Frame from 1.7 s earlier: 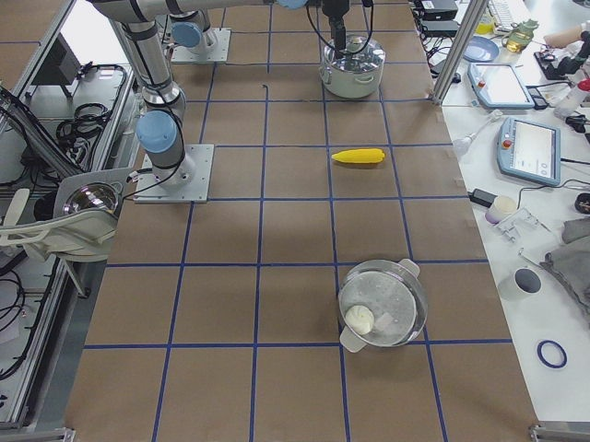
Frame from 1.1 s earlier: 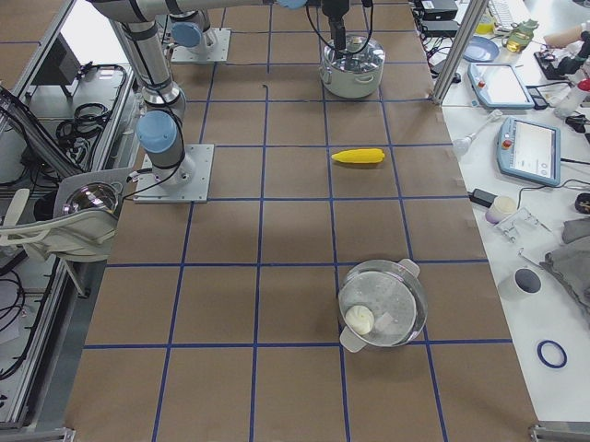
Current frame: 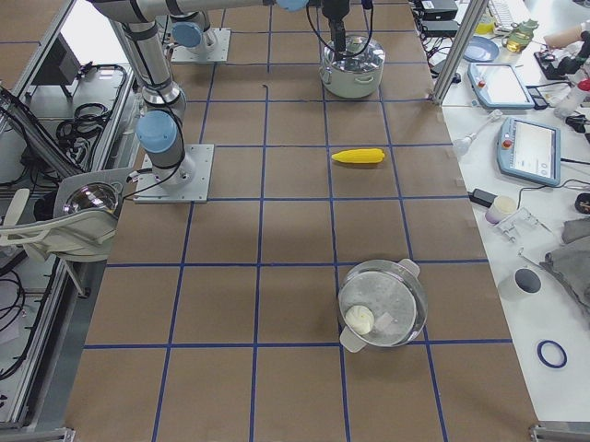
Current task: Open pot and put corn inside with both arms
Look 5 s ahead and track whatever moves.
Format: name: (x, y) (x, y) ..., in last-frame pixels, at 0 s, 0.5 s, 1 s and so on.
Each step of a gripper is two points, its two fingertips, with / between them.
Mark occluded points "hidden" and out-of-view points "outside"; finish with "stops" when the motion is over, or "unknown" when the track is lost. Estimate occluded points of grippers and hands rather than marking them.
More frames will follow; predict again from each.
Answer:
robot's right gripper: (335, 41)/(339, 60) (336, 42)/(339, 61) (337, 45)/(340, 64) (337, 46)/(341, 65) (339, 48)/(344, 67) (343, 52)/(349, 70) (349, 57)/(354, 76) (349, 57)/(354, 75) (348, 58)/(354, 76) (348, 58)/(354, 76) (352, 62)/(358, 80)

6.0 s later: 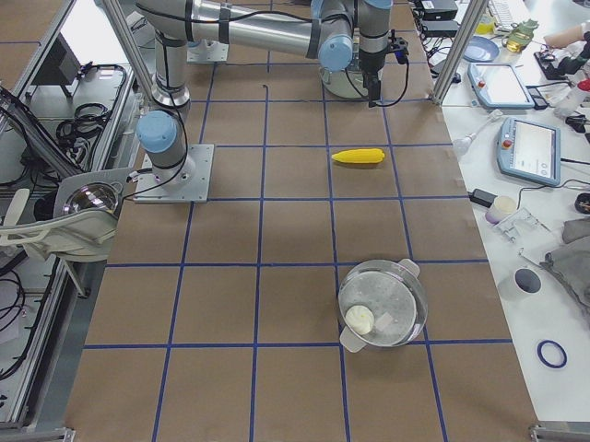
yellow corn cob: (359, 157) (359, 157) (359, 157) (359, 157) (359, 157) (359, 157) (359, 157) (360, 157) (364, 146) (367, 116) (366, 73)
glass pot lid: (354, 52) (354, 52) (354, 52) (354, 52) (354, 52) (354, 51) (357, 40) (359, 29) (354, 17) (343, 13) (331, 17)
robot's left gripper: outside outside/(336, 5) (352, 12)/(358, 24) (357, 28)/(362, 40) (354, 34)/(358, 46) (352, 38)/(356, 49) (353, 41)/(356, 48) (358, 25)/(360, 33) (355, 4)/(356, 11) (347, 1)/(345, 7) (333, 8)/(331, 13)
robot's right gripper: (367, 88)/(372, 106) (371, 113)/(375, 131) (367, 134)/(371, 152) (367, 144)/(371, 162) (366, 145)/(371, 163) (365, 149)/(369, 167) (365, 151)/(368, 167) (367, 153)/(369, 164) (372, 148)/(373, 155) (377, 113)/(379, 119) (375, 66)/(376, 72)

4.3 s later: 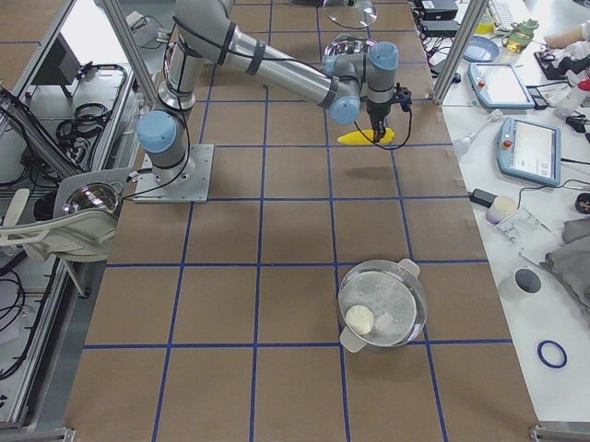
yellow corn cob: (367, 137) (366, 94) (366, 52) (359, 51) (353, 51) (350, 51) (349, 52) (350, 55) (352, 60) (354, 64) (355, 64)
glass pot lid: (349, 11) (337, 15) (325, 19) (324, 24) (322, 28) stops
robot's left gripper: (351, 0)/(351, 6) (339, 5)/(337, 11) (328, 11)/(327, 16) (326, 14)/(325, 20) (325, 18)/(324, 24) (325, 17)/(324, 25) (331, 5)/(329, 16) outside outside outside outside
robot's right gripper: (375, 135)/(376, 141) (376, 87)/(378, 93) (374, 51)/(374, 57) (367, 44)/(367, 49) (358, 49)/(359, 54) (354, 54)/(355, 59) (354, 54)/(354, 59) (356, 52)/(356, 59) (356, 50)/(357, 61) (359, 38)/(360, 54) (362, 32)/(365, 49)

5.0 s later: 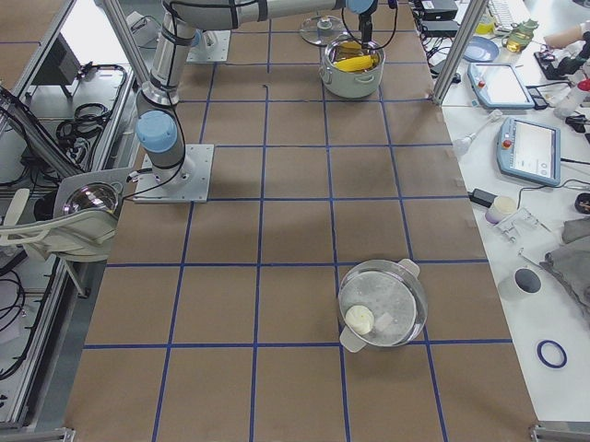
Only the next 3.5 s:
robot's right gripper: (362, 32)/(364, 48) (357, 39)/(361, 57) (328, 50)/(331, 67) (329, 45)/(335, 63) (339, 38)/(344, 56) stops

